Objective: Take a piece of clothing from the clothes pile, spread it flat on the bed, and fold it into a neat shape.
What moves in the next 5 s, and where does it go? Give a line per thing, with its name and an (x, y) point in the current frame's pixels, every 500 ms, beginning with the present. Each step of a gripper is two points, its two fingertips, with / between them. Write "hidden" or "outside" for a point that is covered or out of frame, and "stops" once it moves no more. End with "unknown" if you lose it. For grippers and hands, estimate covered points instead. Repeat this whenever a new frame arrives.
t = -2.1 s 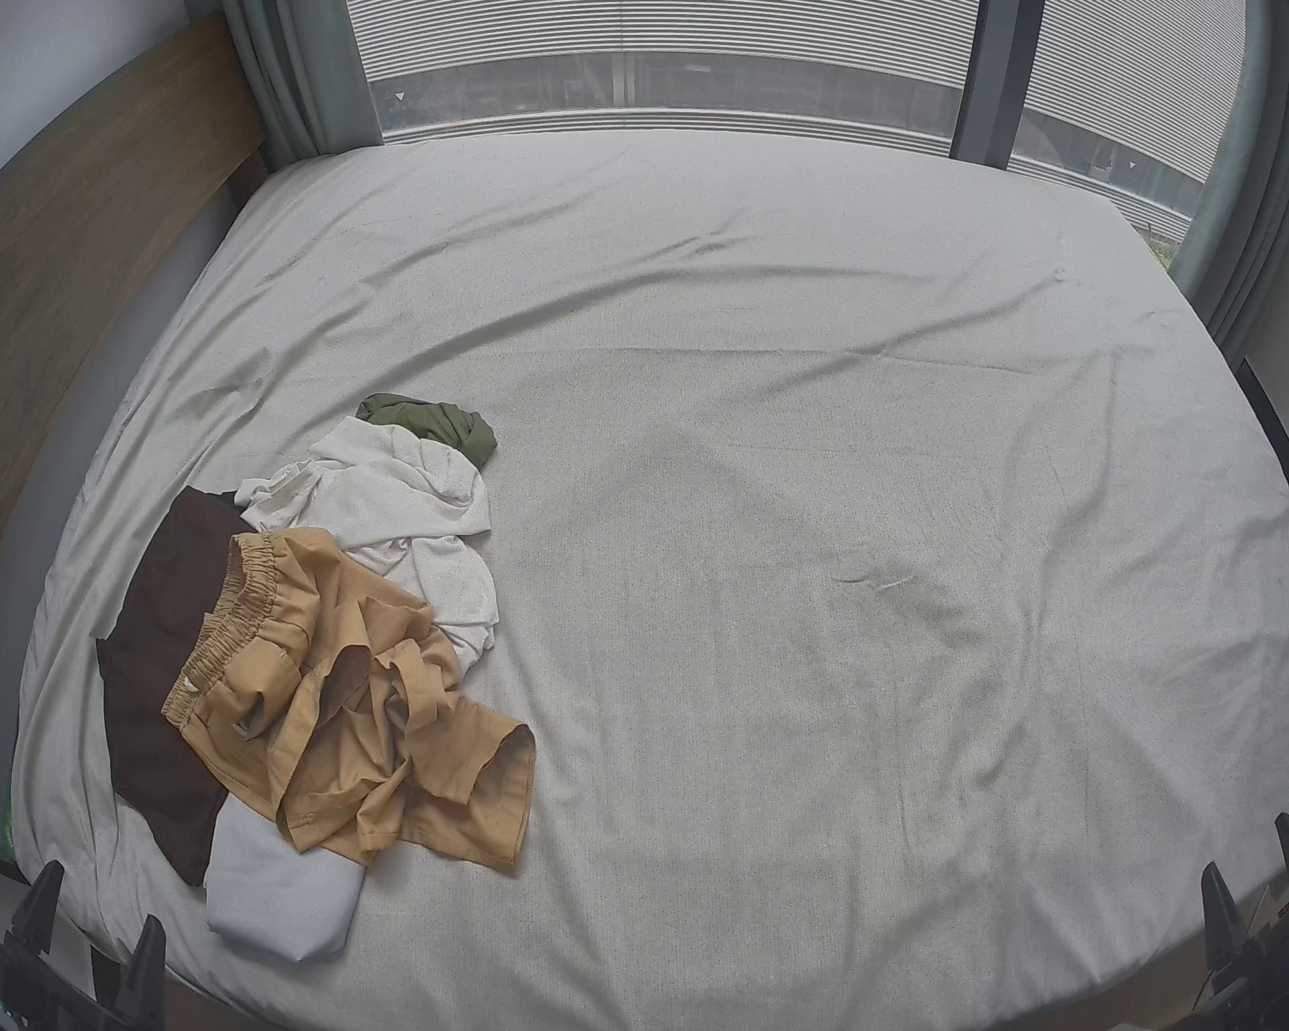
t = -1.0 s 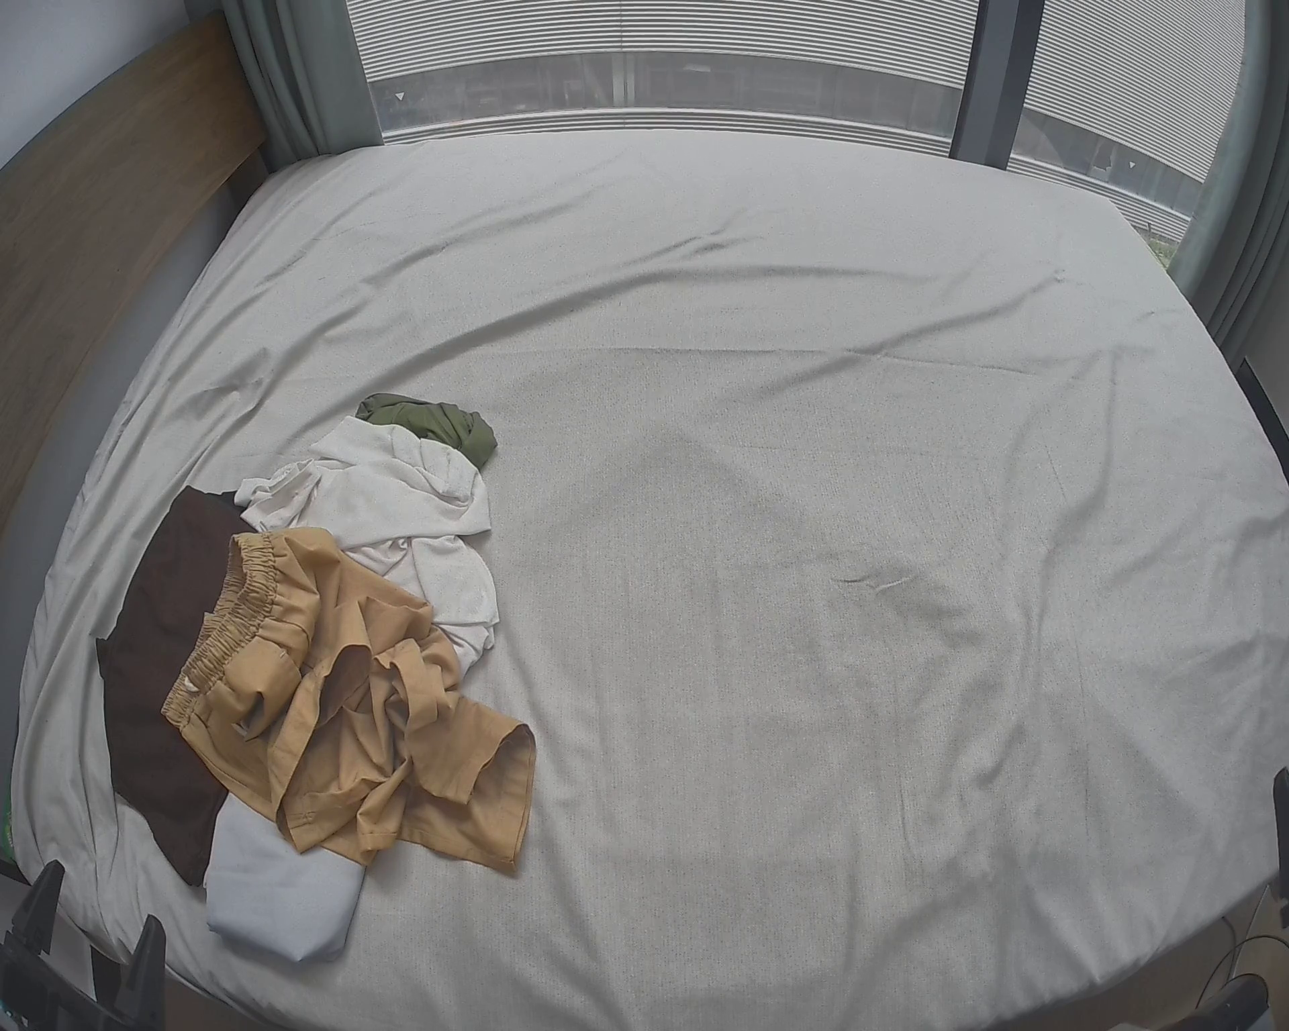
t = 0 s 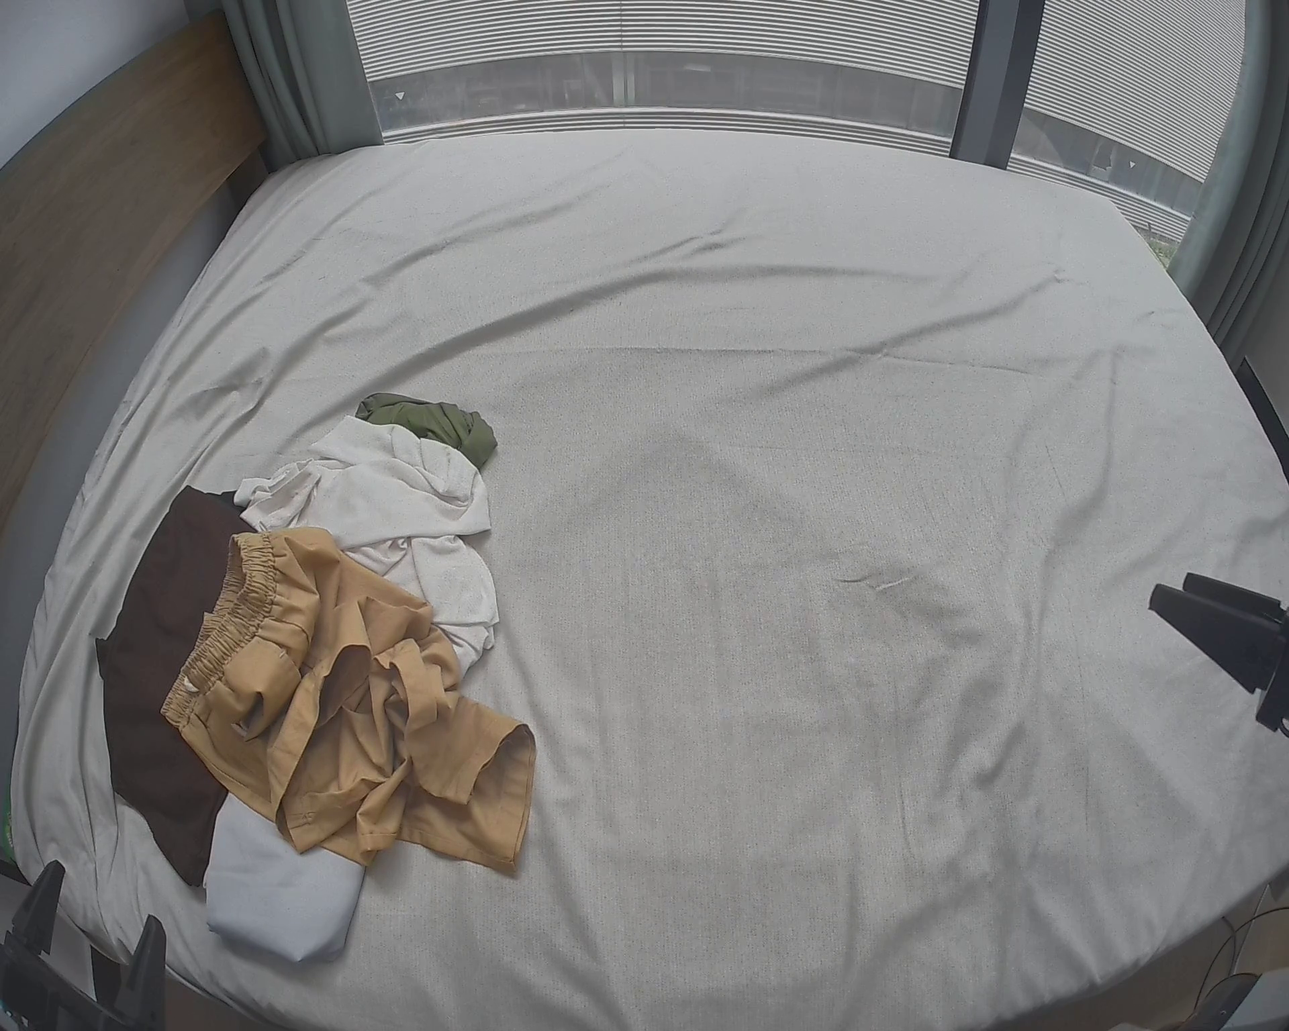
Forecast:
tan drawstring shorts: (342, 709) (342, 709) (342, 709) (342, 709) (342, 709) (342, 709) (342, 709) (346, 712) (349, 716) (352, 719) (371, 727)
robot's right gripper: (1154, 573)/(1184, 564) (990, 571)/(1039, 563) (801, 605)/(883, 590) (646, 676)/(745, 654) (546, 752)/(647, 723) (487, 807)/(585, 779) (457, 830)/(552, 808) (441, 839)/(535, 821) (496, 828)/(501, 827) (551, 845)/(556, 844) (621, 832)/(627, 831)

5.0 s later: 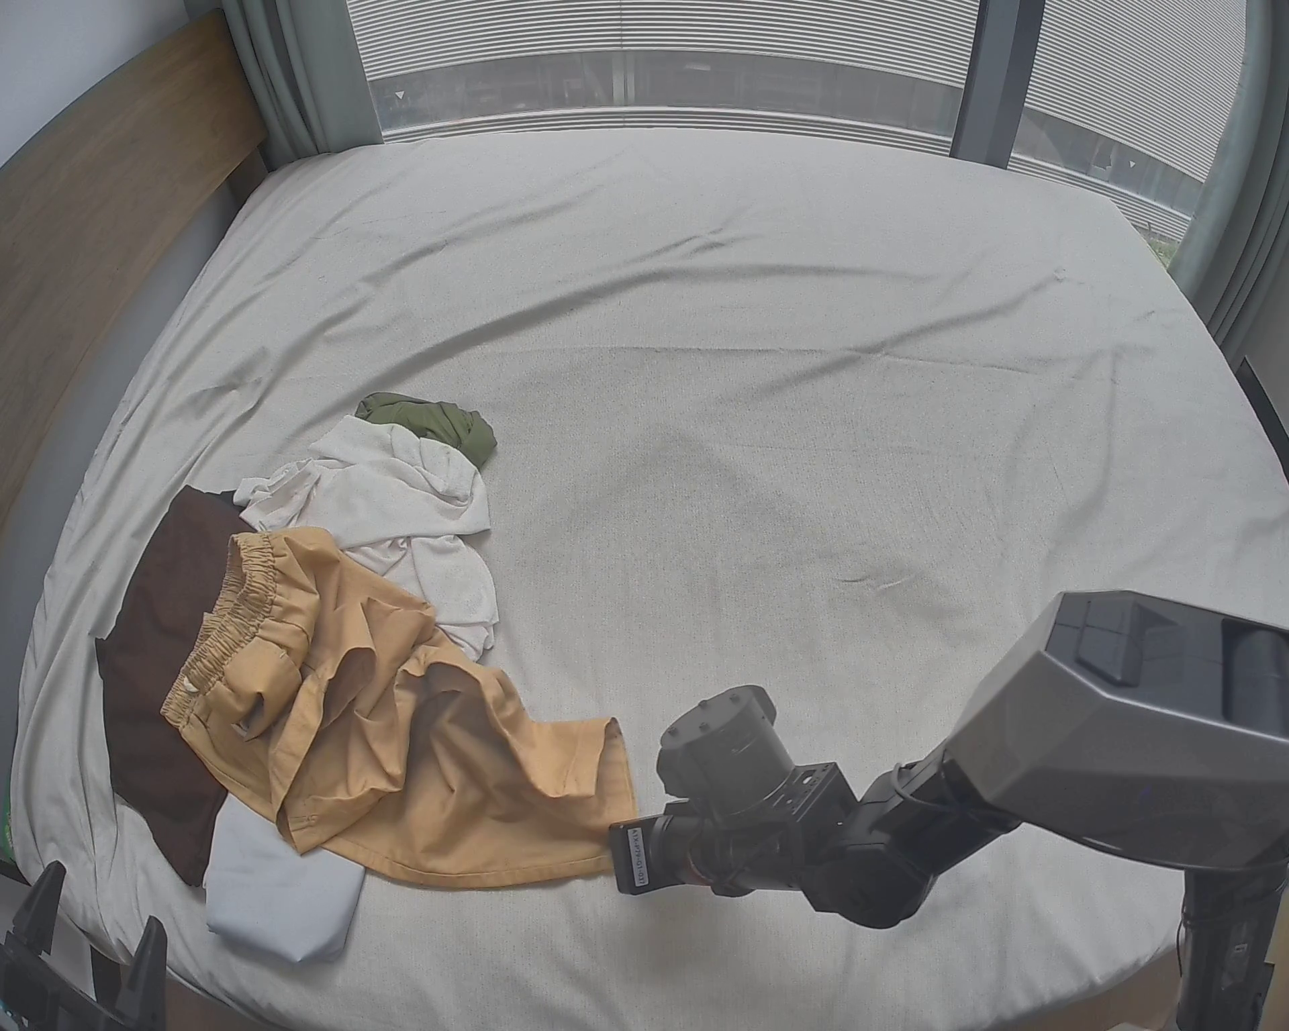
tan drawstring shorts: (371, 727) (431, 736) (481, 751) (527, 771) (583, 791) (633, 808) (664, 820) (686, 829) (695, 832) stops
robot's right gripper: (621, 832)/(627, 831) (705, 831)/(710, 830) (758, 842)/(763, 841) (812, 857)/(817, 855) (899, 854)/(904, 853) (946, 870)/(950, 868) (983, 882)/(987, 881) (1000, 897)/(1004, 896) (1013, 896)/(1018, 895) (973, 894)/(1049, 879) (929, 854)/(1009, 823)

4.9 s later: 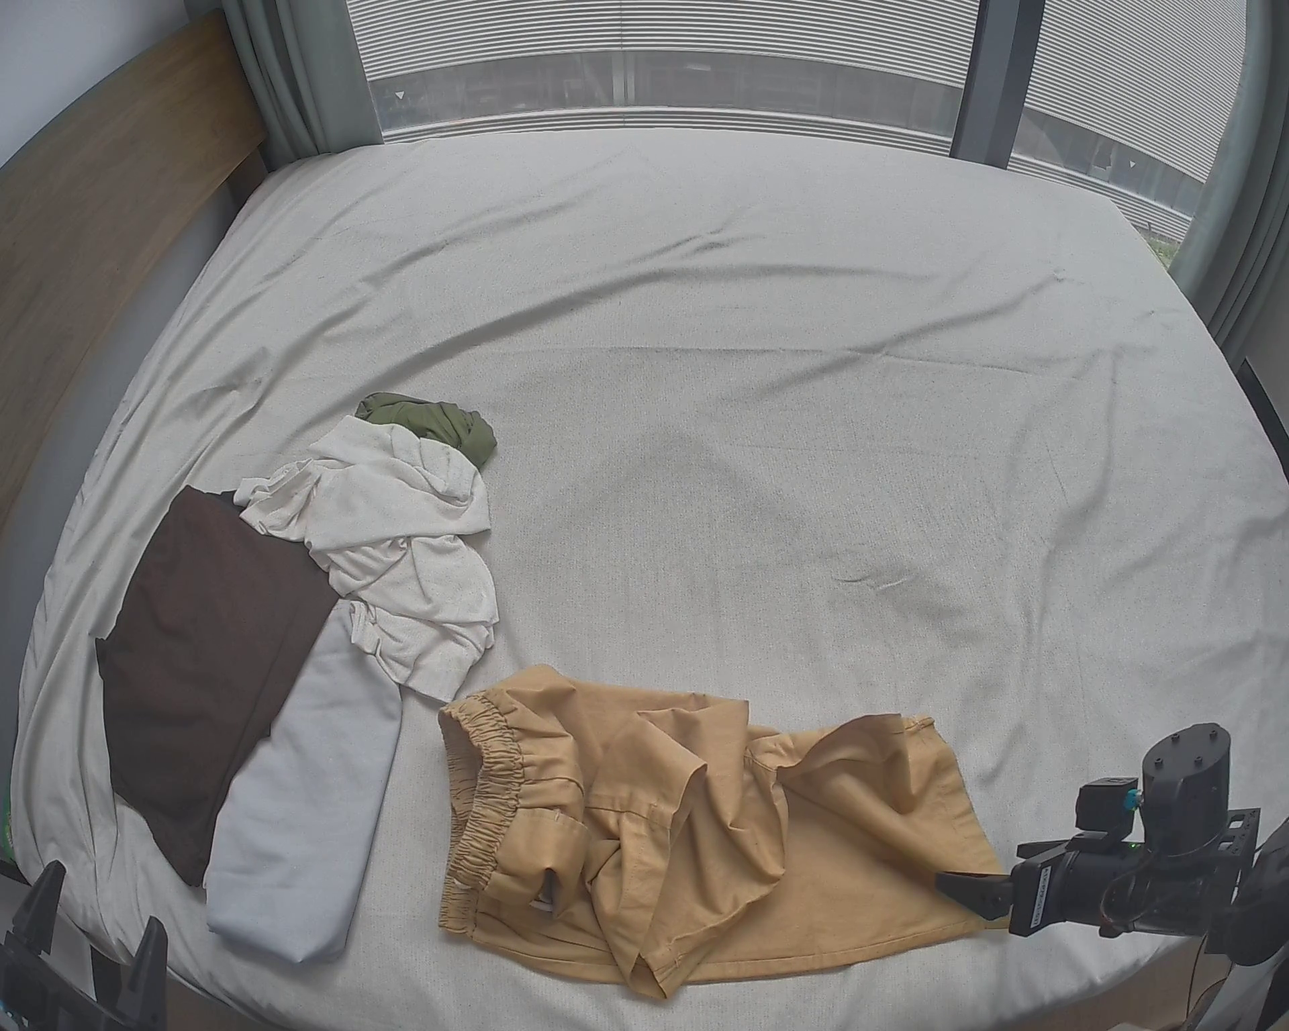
robot's left gripper: (61, 863)/(153, 919) (61, 863)/(153, 919) (63, 862)/(158, 923) (64, 860)/(163, 928) outside (149, 635)/(181, 727) (291, 671)/(360, 727) (356, 729)/(429, 776) (394, 760)/(469, 796) (428, 783)/(502, 817) (467, 786)/(541, 818)
robot's right gripper: (936, 864)/(1017, 835) (874, 839)/(957, 797) (772, 829)/(864, 777) (767, 823)/(857, 775) (774, 791)/(860, 747) (788, 749)/(860, 701) (857, 705)/(914, 668) stops

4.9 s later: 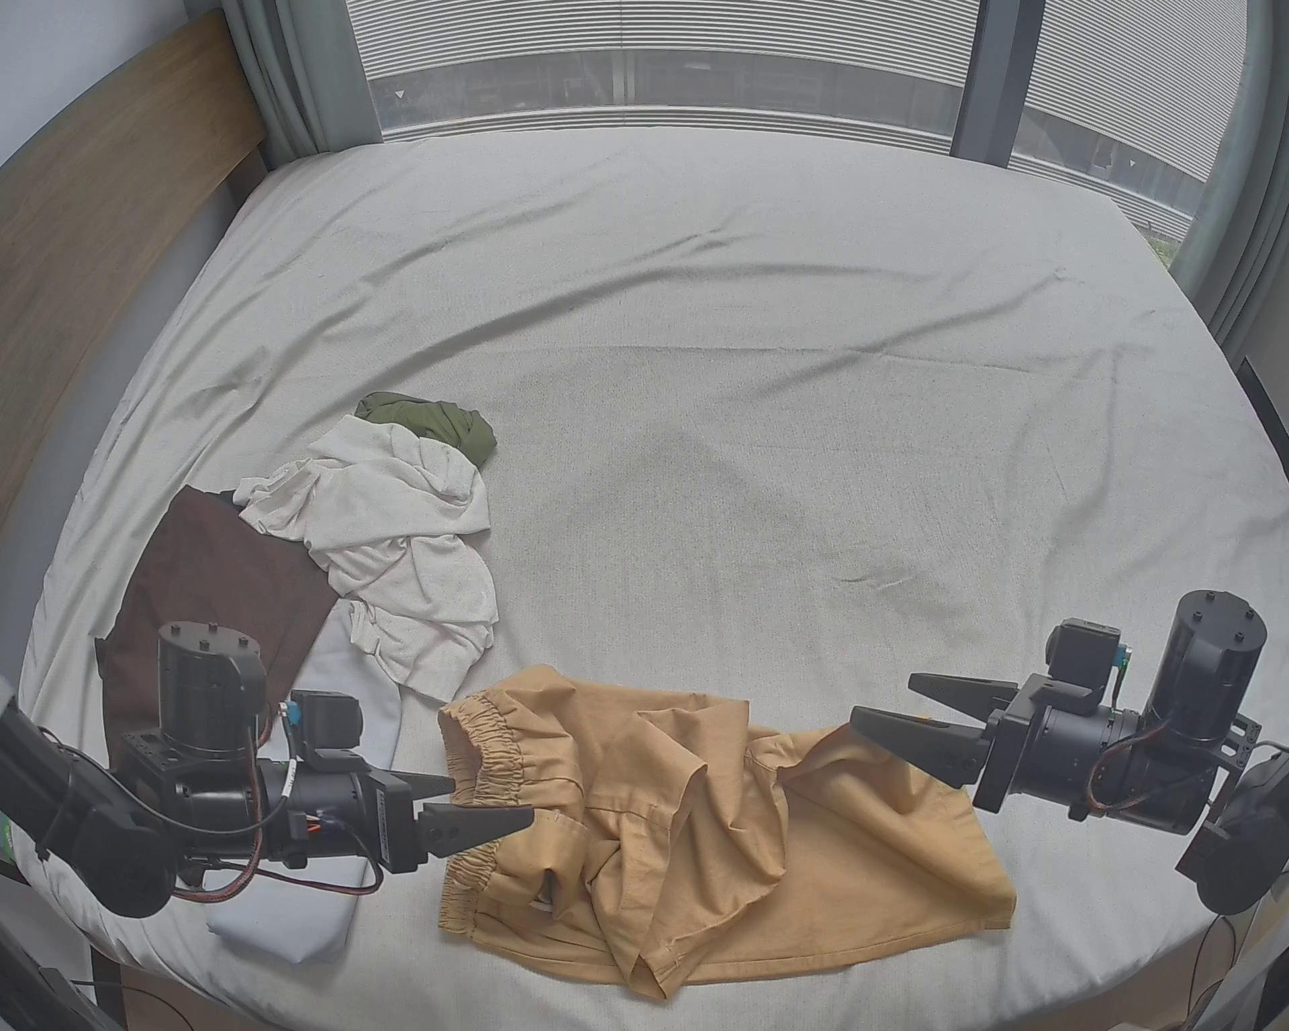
robot's left gripper: (457, 784)/(531, 815) (508, 783)/(581, 817) (539, 785)/(612, 819) (573, 801)/(577, 803) (575, 754)/(580, 756) (571, 736)/(576, 738) (570, 737)/(574, 739) (569, 734)/(574, 736) (569, 733)/(574, 735) (568, 737)/(573, 739) (570, 746)/(575, 748)
robot's right gripper: (860, 706)/(917, 672) (863, 703)/(919, 670) (863, 702)/(919, 669) (860, 709)/(916, 675) (827, 749)/(884, 707) (744, 832)/(806, 780) (679, 857)/(751, 811) (654, 822)/(728, 785) (699, 786)/(703, 785) (802, 776)/(805, 775) (826, 779)/(828, 778)

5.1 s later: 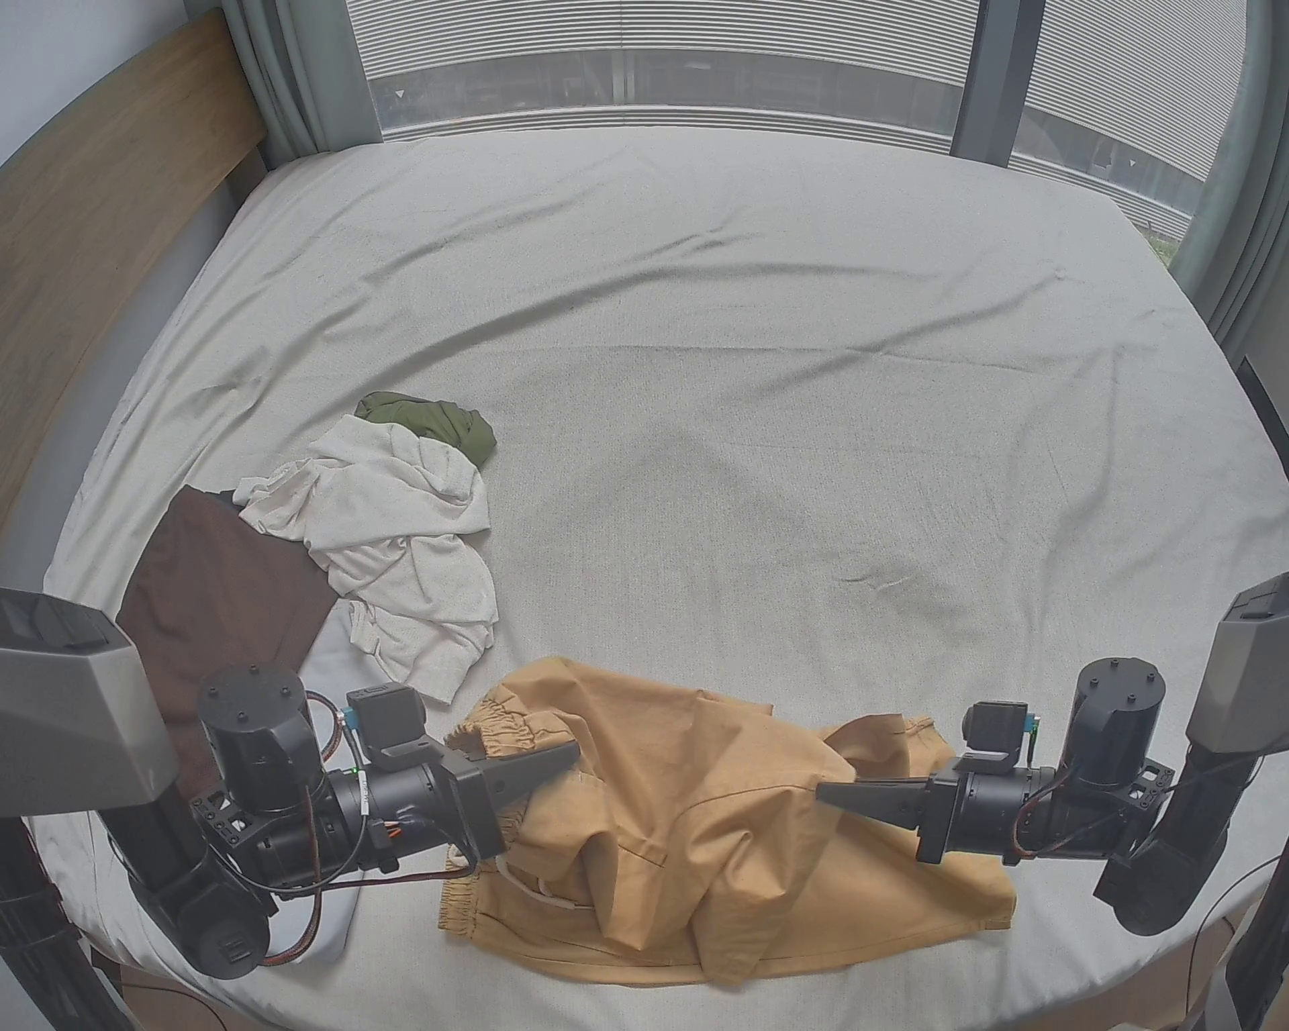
tan drawstring shorts: (705, 832) (705, 832) (705, 832) (705, 832) (705, 832) (706, 827) (707, 816) (710, 805) (714, 790) (722, 776) (731, 763)
robot's left gripper: (570, 746)/(575, 748) (572, 747)/(577, 749) (572, 746)/(577, 748) (572, 747)/(577, 749) (571, 744)/(576, 746) (572, 741)/(577, 743) (569, 678)/(573, 680) (544, 644)/(548, 647) (523, 625)/(528, 627) (497, 623)/(501, 624) (481, 625)/(484, 627)
robot's right gripper: (818, 785)/(827, 780) (759, 813)/(804, 783) (711, 816)/(759, 781) (671, 816)/(721, 776) (664, 794)/(702, 768) (696, 781)/(699, 780) (769, 751)/(771, 749) (858, 660)/(860, 659) (910, 608)/(911, 607) (948, 568)/(949, 567) (985, 539)/(986, 539)

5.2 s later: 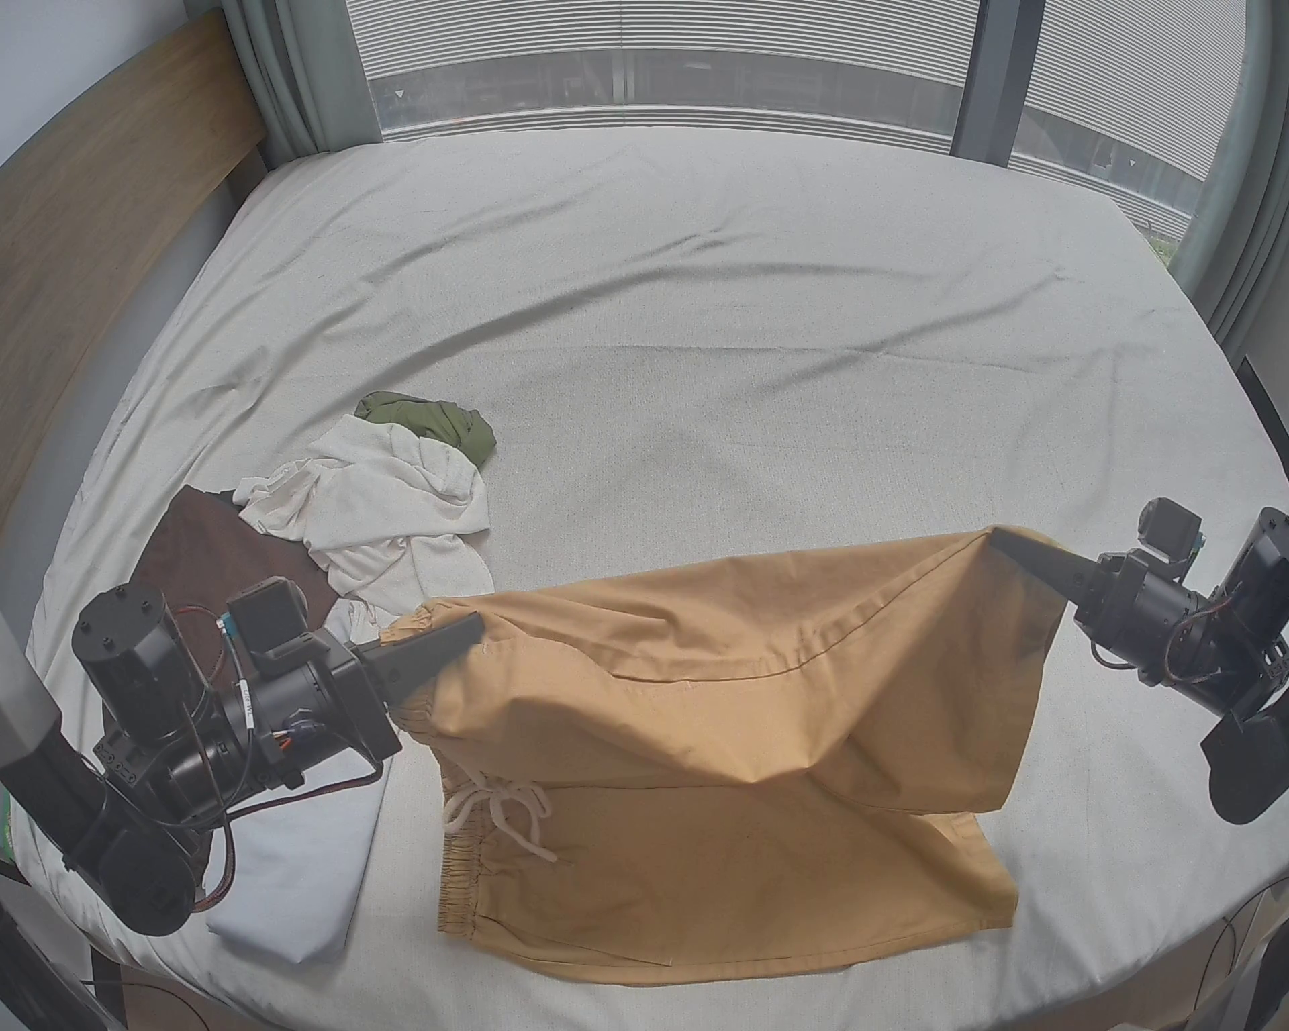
tan drawstring shorts: (735, 757) (739, 744) (741, 735) (737, 727) (731, 720) (723, 710) stops
robot's left gripper: (472, 619)/(476, 620) (462, 608)/(466, 610) (451, 593)/(455, 594) (445, 561)/(449, 561) (442, 547)/(446, 547) (428, 531)/(432, 532) (426, 534)/(430, 534) (441, 544)/(445, 544) (454, 524)/(458, 523) (458, 509)/(462, 508) (454, 511)/(458, 510)
robot's right gripper: (1001, 525)/(1001, 526) (1032, 518)/(1031, 518) (1047, 515)/(1047, 515) (1048, 514)/(1048, 514) (1033, 513)/(1033, 514) (1022, 464)/(1022, 464) (995, 467)/(996, 467) (971, 471)/(972, 472) (960, 456)/(961, 457) (957, 446)/(957, 447) (944, 433)/(945, 434)

